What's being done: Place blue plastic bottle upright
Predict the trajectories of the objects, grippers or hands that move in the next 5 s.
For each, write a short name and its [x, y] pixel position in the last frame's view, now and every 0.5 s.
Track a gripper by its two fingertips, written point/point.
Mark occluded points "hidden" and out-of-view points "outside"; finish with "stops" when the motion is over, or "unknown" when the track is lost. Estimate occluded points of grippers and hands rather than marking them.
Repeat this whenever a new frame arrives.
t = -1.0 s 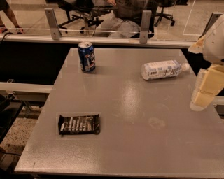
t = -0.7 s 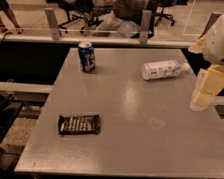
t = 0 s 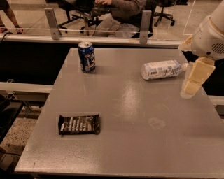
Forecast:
clear plastic water bottle: [164, 70] [164, 70] [164, 70] [164, 70] [164, 70] [164, 70] [165, 71] [165, 66] [166, 58] [164, 55] [160, 53]
robot gripper with yellow fingers: [185, 96]/[179, 48] [182, 88]/[174, 46] [180, 81]/[170, 43] [177, 82]/[166, 47] [174, 83]/[161, 51] [171, 84]/[158, 57] [167, 80]/[159, 64] [167, 75]/[159, 60] [169, 67]/[158, 52] [168, 65]/[154, 50] [159, 59]/[154, 49]

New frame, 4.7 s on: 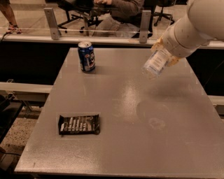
clear plastic water bottle: [163, 54] [159, 52] [154, 50] [150, 47] [145, 45] [141, 45] [141, 46] [142, 48] [142, 52] [142, 58] [140, 62]
robot gripper with yellow fingers: [167, 65]/[153, 50] [155, 56]/[155, 49] [143, 48]/[156, 48] [139, 45]/[153, 44] [134, 43]/[148, 42] [130, 44]/[145, 42] [130, 48]/[146, 45] [131, 52]/[148, 48] [132, 58]/[148, 52] [131, 64]/[148, 57] [129, 67]/[146, 61]

